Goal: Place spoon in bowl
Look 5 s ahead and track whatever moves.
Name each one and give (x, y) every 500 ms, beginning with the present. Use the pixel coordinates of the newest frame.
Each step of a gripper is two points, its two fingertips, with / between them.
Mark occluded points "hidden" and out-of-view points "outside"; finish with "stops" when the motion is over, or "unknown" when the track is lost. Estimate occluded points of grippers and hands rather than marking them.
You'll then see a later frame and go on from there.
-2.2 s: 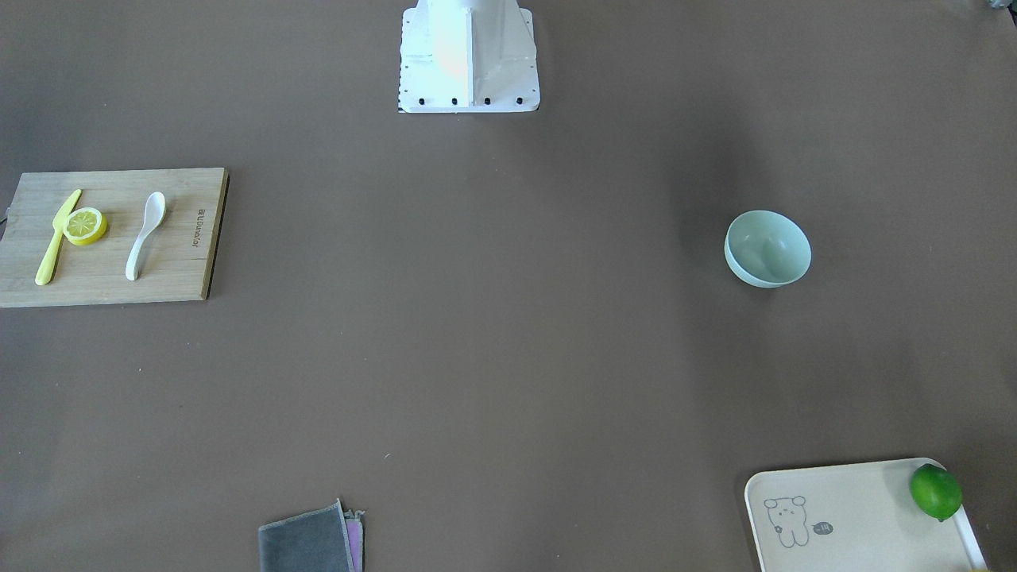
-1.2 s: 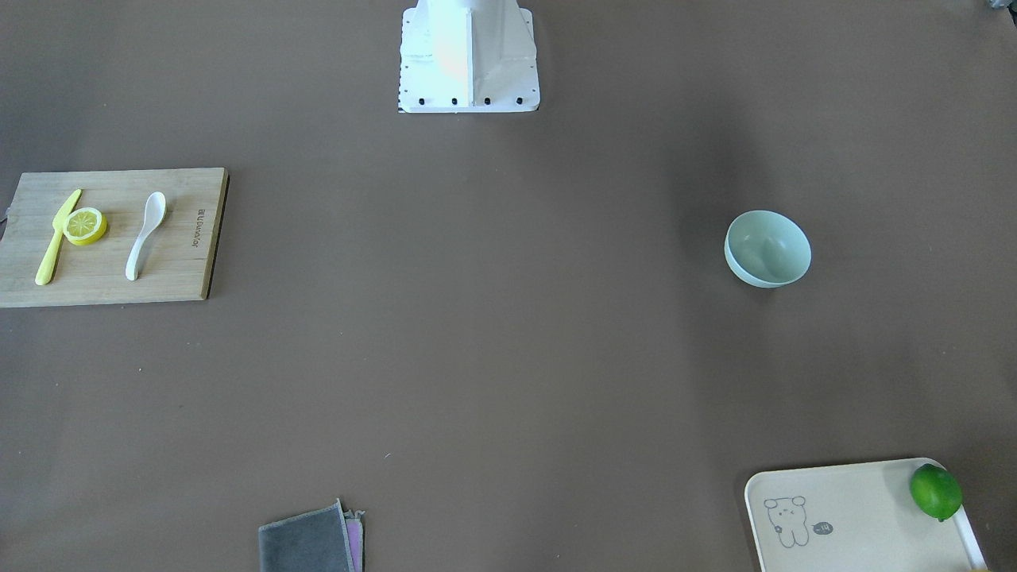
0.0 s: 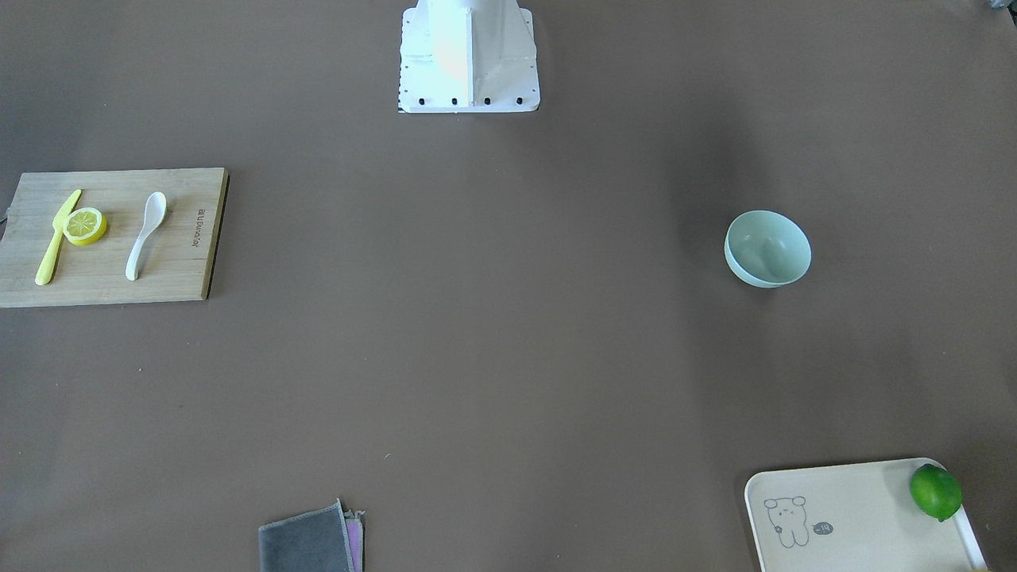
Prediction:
pale green bowl: (768, 248) (768, 248) (768, 248) (768, 248) (768, 248) (768, 248) (768, 248) (760, 248) (725, 251) (689, 254) (556, 219)
robot's left gripper: outside outside outside outside (1010, 212)/(949, 201) (911, 232)/(855, 219) (857, 246)/(806, 232) (832, 261)/(786, 249) (799, 260)/(792, 258) (750, 268)/(748, 267) (596, 223)/(593, 223)

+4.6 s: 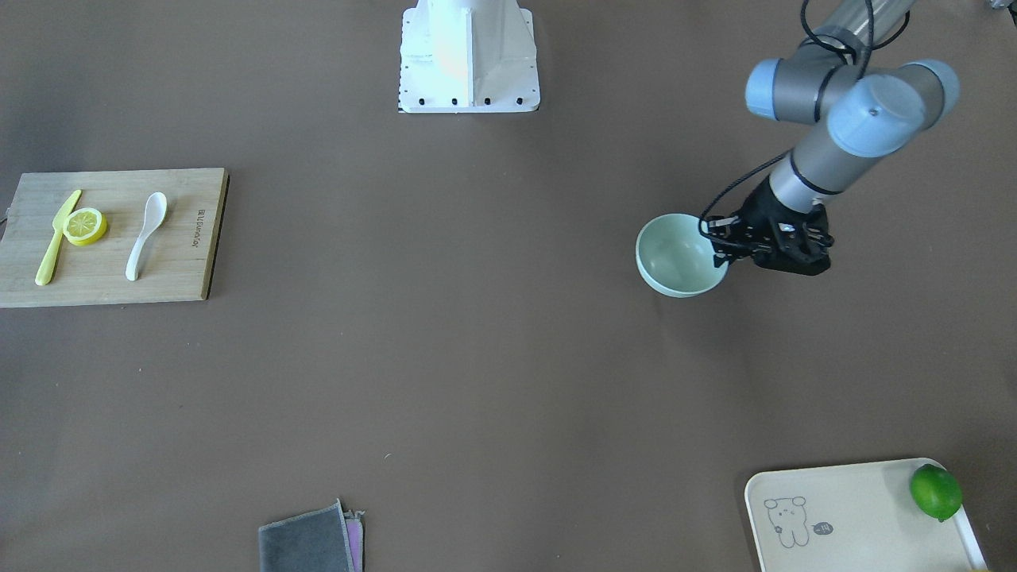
pale green bowl: (682, 254) (520, 209) (474, 217) (458, 222) stops
white spoon: (146, 232) (146, 232) (146, 232) (146, 232) (146, 232) (146, 232) (142, 234) (153, 238) (176, 241) (278, 238) (380, 234)
robot's left gripper: (722, 265)/(719, 264) (566, 216)/(563, 216) (503, 226)/(501, 226) (501, 231)/(498, 231) (502, 225)/(486, 225) (525, 209)/(471, 206) (528, 211)/(475, 208) (536, 215)/(481, 212) (608, 205)/(552, 198) (727, 209)/(671, 197) (770, 213)/(712, 202)
robot's right gripper: outside (22, 246)/outside (120, 248)/(59, 255) (152, 244)/(94, 251) (161, 244)/(105, 250) (160, 247)/(112, 251) (148, 251)/(130, 252) (148, 254)/(144, 254) (209, 264)/(205, 265) (355, 249)/(351, 249) (428, 245)/(423, 246)

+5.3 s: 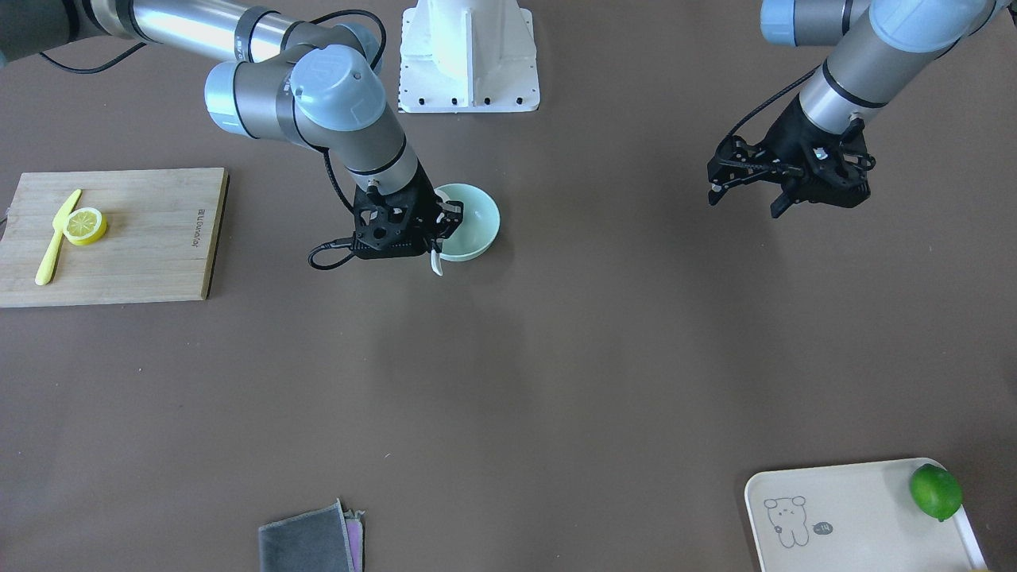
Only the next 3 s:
robot's left gripper: (772, 214)/(714, 202) (772, 214)/(715, 203) (826, 220)/(765, 208) (946, 207)/(882, 194) outside/(960, 176) outside/(995, 168) outside/(998, 167)
robot's right gripper: (441, 248)/(437, 248) (446, 250)/(414, 252) (348, 260)/(289, 264) (140, 278)/(75, 287) outside outside outside

